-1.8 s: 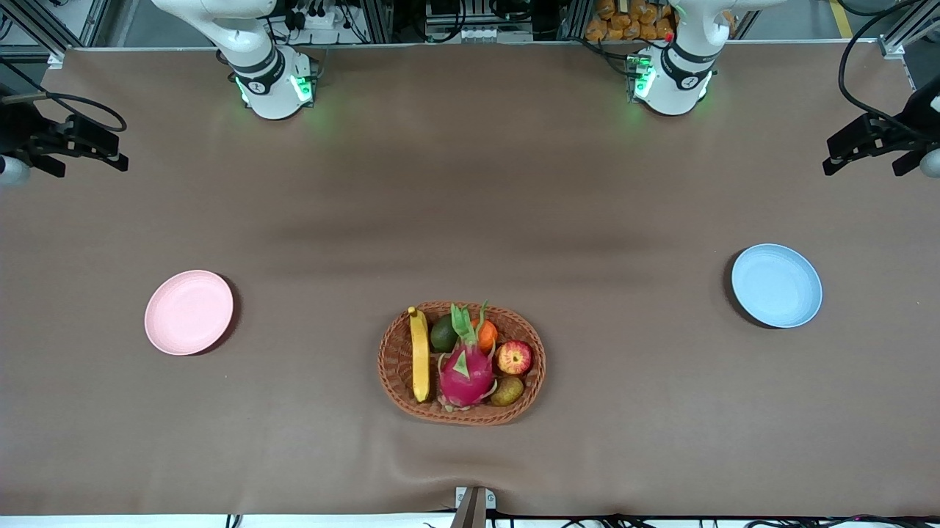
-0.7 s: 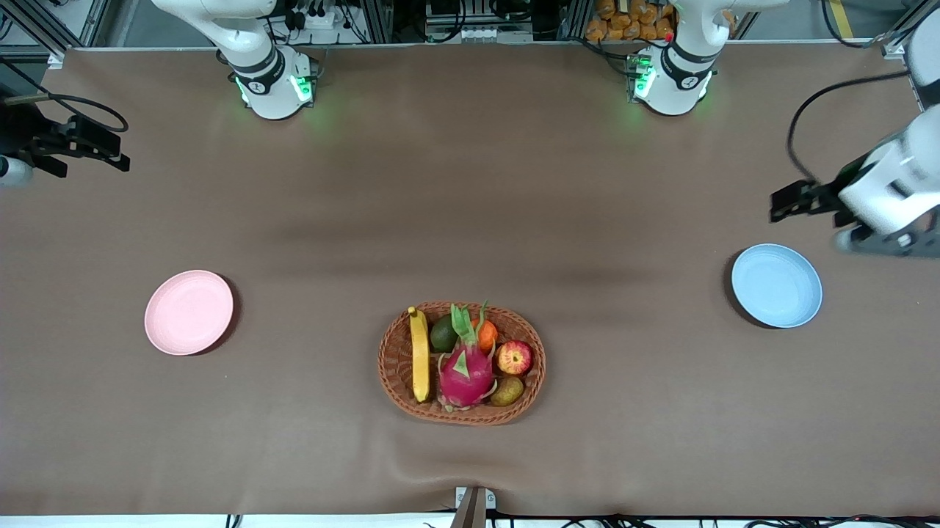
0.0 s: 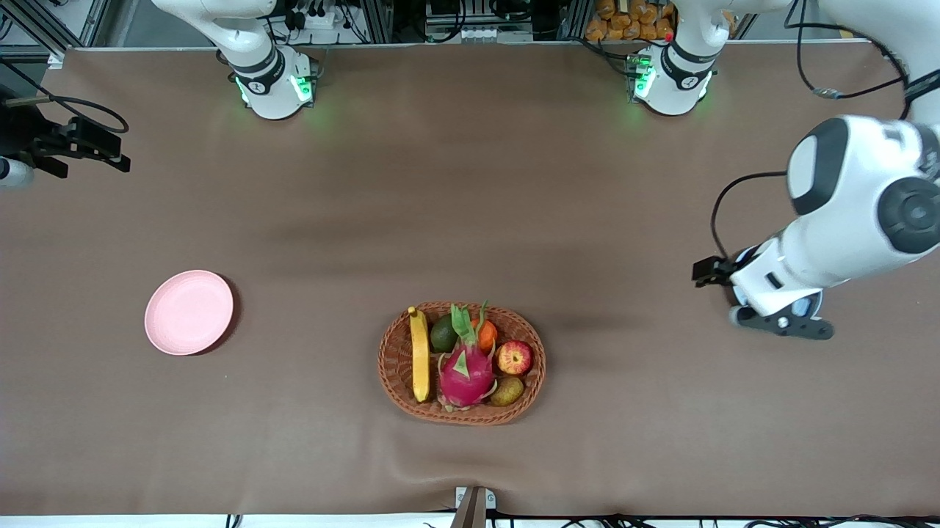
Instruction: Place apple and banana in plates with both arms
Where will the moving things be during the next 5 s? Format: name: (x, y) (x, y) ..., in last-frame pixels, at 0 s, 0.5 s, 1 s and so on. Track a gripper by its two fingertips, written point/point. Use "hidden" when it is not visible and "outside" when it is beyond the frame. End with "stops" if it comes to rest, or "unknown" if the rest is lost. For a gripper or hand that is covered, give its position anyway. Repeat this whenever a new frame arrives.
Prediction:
robot's left gripper: (701, 282)/(753, 291) (642, 307)/(688, 326) (568, 316)/(604, 346) (540, 325)/(568, 360) (524, 332)/(552, 366) (504, 335)/(529, 370) (504, 335)/(529, 370) (503, 337)/(527, 372) stops
robot's right gripper: (70, 171)/(127, 166) (70, 171)/(127, 166) (69, 171)/(125, 166) (68, 173)/(124, 168) (70, 174)/(126, 170) (72, 179)/(128, 175) (50, 196)/(106, 195) (55, 250)/(109, 251) (66, 255)/(119, 255) (98, 264)/(146, 263) (118, 259)/(167, 255)

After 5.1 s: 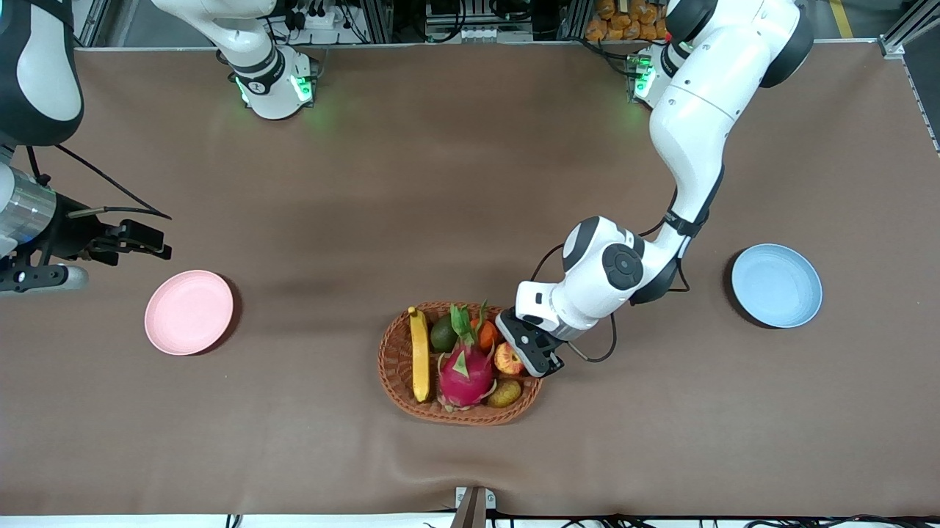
red apple: (511, 358) (526, 350) (579, 342) (659, 327) (739, 311) (782, 289) (787, 284) (787, 282) stops
robot's left gripper: (504, 343)/(522, 370) (518, 335)/(538, 363) (568, 329)/(592, 353) (649, 316)/(676, 337) (730, 301)/(760, 319) (776, 280)/(806, 295) (776, 275)/(806, 289) (778, 274)/(807, 288) (776, 272)/(815, 291) (805, 287)/(851, 308) (815, 299)/(866, 320)
robot's right gripper: (120, 258)/(169, 253) (181, 256)/(229, 242) (224, 285)/(269, 271) (282, 304)/(323, 289) (334, 316)/(376, 307) (370, 330)/(412, 324) (381, 335)/(422, 328) (394, 326)/(428, 322) (398, 322)/(430, 319) stops

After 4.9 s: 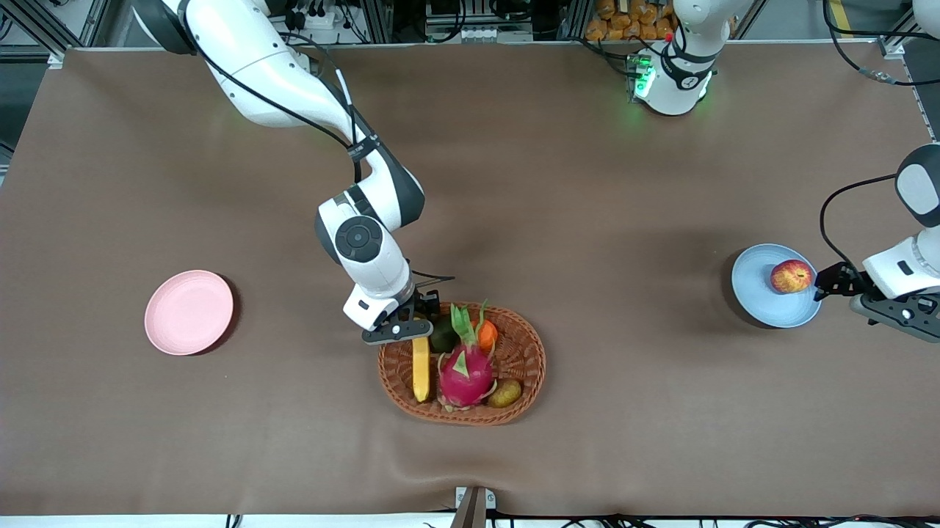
yellow banana: (420, 353) (420, 353) (426, 359) (418, 369) (356, 358) (290, 345) (223, 332) (202, 324) (202, 315) stops
robot's left gripper: (820, 299)/(871, 319) (793, 296)/(845, 315) (777, 266)/(833, 282) (808, 219)/(869, 227) (827, 172)/(891, 172) (838, 181)/(903, 179) stops
robot's right gripper: (401, 323)/(431, 318) (404, 324)/(433, 319) (413, 327)/(426, 324) (405, 334)/(419, 332) (366, 338)/(379, 339) (293, 320)/(307, 323) (209, 291)/(221, 292) (192, 281)/(205, 282) (172, 273)/(195, 276) (144, 247)/(190, 251) (104, 197)/(158, 194)

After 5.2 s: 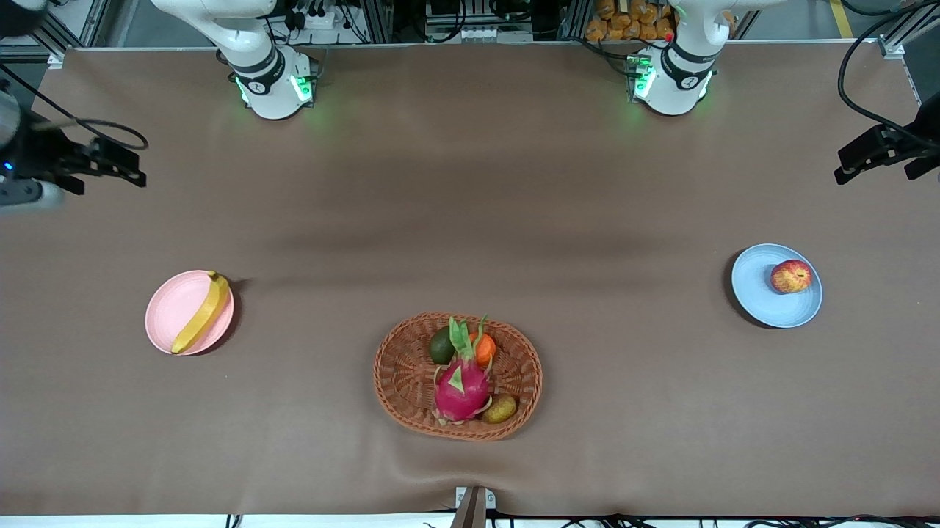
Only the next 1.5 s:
robot's right gripper: (86, 187)/(142, 180) (54, 164)/(113, 161) stops

